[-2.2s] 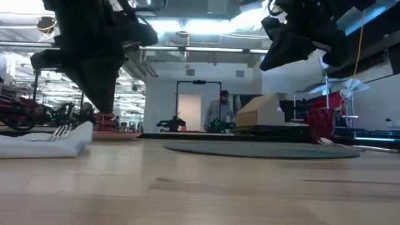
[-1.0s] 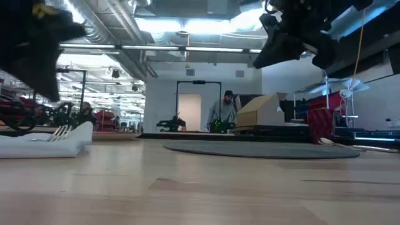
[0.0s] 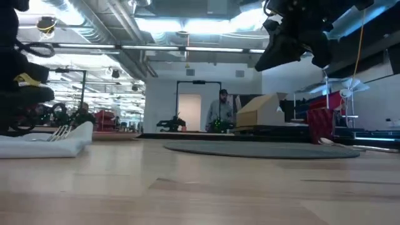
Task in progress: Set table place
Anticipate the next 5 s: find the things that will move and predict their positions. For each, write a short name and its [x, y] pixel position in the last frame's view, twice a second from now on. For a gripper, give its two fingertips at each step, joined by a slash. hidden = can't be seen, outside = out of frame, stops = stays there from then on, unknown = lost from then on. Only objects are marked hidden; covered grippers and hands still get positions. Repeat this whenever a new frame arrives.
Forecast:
white folded napkin: [39, 144] [39, 144] [47, 144] [56, 144] [61, 144] [62, 144] [62, 144] [62, 144] [62, 144] [64, 145] [67, 145]
silver fork: [50, 136] [52, 136] [69, 136] [86, 136] [97, 136] [99, 136] [99, 136] [93, 136] [93, 136] [95, 136] [100, 135]
left gripper: [0, 140]/[5, 138] [6, 139]/[17, 137] [31, 139]/[41, 137] [69, 132]/[78, 131] [114, 116]/[120, 115] [119, 124]/[125, 123] [119, 127]/[125, 126] [113, 132]/[119, 130] [126, 127]/[132, 126] [125, 139]/[132, 139] [122, 129]/[128, 128]
right gripper: [255, 68]/[259, 71] [256, 69]/[259, 72] [256, 69]/[259, 72] [256, 69]/[259, 72] [256, 69]/[259, 72] [256, 69]/[259, 72] [256, 69]/[260, 72] [256, 70]/[260, 73] [256, 69]/[259, 73] [257, 71]/[261, 74] [264, 76]/[268, 79]

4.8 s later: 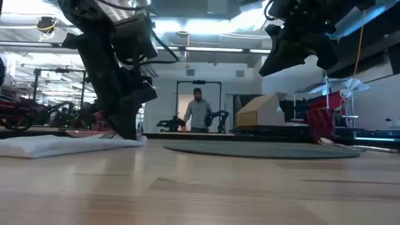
round gray placemat: [261, 149] [261, 149] [261, 149] [261, 149] [261, 149] [261, 149] [261, 149] [260, 150] [258, 152] [258, 152] [252, 152]
left gripper: [130, 141]/[136, 140] [109, 111]/[115, 110] [78, 89]/[84, 88] [30, 108]/[33, 107] [0, 136]/[0, 134] [0, 138]/[0, 137] [5, 119]/[8, 117] [58, 98]/[65, 96] [141, 97]/[147, 95] [175, 129]/[180, 126] [162, 149]/[168, 147]
right gripper: [259, 73]/[263, 76] [272, 81]/[276, 84] [289, 98]/[294, 101] [299, 122]/[304, 125] [291, 124]/[296, 127] [290, 126]/[295, 129] [288, 138]/[293, 142] [278, 153]/[284, 157] [259, 140]/[266, 143] [271, 104]/[277, 107] [289, 105]/[295, 108]

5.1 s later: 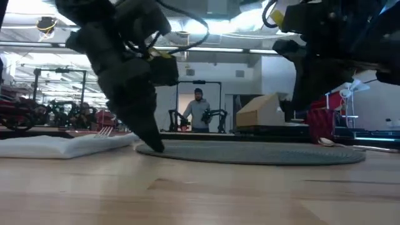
round gray placemat: [251, 153] [247, 154] [244, 155] stops
left gripper: [158, 153]/[164, 150] [161, 151]/[167, 149] [167, 148]/[173, 146] [186, 137]/[191, 133] [204, 125]/[208, 121] [210, 120]/[214, 117] [210, 119]/[215, 115] [211, 118]/[216, 114] [211, 117]/[216, 114] stops
right gripper: [292, 108]/[298, 111] [296, 95]/[302, 98] [305, 85]/[310, 88] [328, 89]/[333, 91] [352, 93]/[357, 95] [358, 104]/[363, 105] [353, 115]/[360, 117] [348, 127]/[356, 128] [349, 141]/[356, 142] [347, 147]/[357, 147] [348, 148]/[364, 147]

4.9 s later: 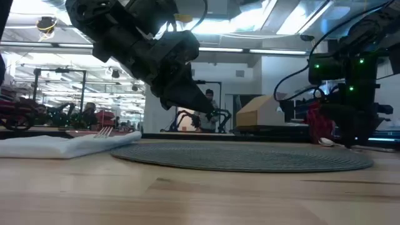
silver table knife: [364, 148] [364, 148] [363, 148] [361, 147] [356, 147] [354, 148] [354, 147] [354, 147] [354, 147] [354, 147] [351, 146]
silver spoon: [339, 145] [338, 145] [334, 145] [331, 145] [331, 145] [330, 145] [329, 145] stops
right gripper: [347, 148]/[362, 147] [354, 149]/[371, 147] [358, 149]/[368, 148] [356, 144]/[362, 144] [344, 138]/[350, 139] [338, 142]/[345, 142] [334, 146]/[342, 147] [337, 146]/[345, 146] [331, 132]/[341, 132] [331, 138]/[343, 138] [331, 146]/[342, 146]

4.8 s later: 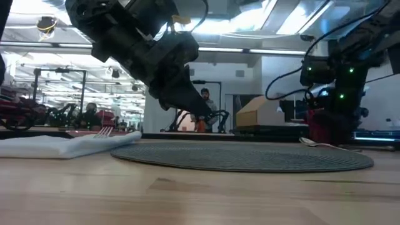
silver table knife: [354, 147] [346, 146] [334, 134] [329, 114] [325, 103] [312, 106] [295, 121] [296, 133] [302, 143] [308, 152] [308, 152]
right gripper: [333, 146]/[346, 146] [329, 146]/[336, 146] [319, 130]/[326, 130] [315, 108]/[320, 109] [308, 96]/[312, 98] [291, 96]/[296, 99] [273, 109]/[277, 112] [276, 122]/[281, 126] [279, 128]/[288, 132] [280, 128]/[298, 132] [288, 115]/[301, 118]

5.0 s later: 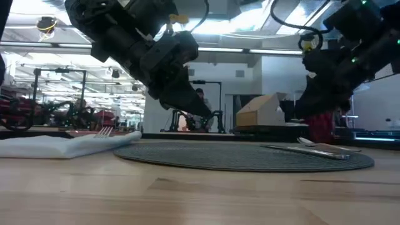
silver spoon: [326, 145] [326, 145] [326, 145] [326, 145] [326, 145] [323, 139] [321, 134] [319, 132] [321, 146] [315, 147] [309, 147]
left gripper: [208, 118]/[212, 114] [208, 119]/[212, 115] [208, 119]/[212, 115] [208, 119]/[212, 115] [207, 118]/[211, 114] [205, 120]/[209, 116] [202, 123]/[207, 118] [200, 125]/[205, 121] [198, 128]/[202, 124] stops
right gripper: [288, 115]/[301, 118] [314, 117]/[324, 119] [317, 126]/[327, 126] [314, 141]/[327, 141] [317, 147]/[323, 148] [311, 141]/[318, 141] [306, 135]/[312, 135] [302, 133]/[308, 133] [304, 148]/[311, 148] [295, 144]/[307, 145] [287, 140]/[302, 141]

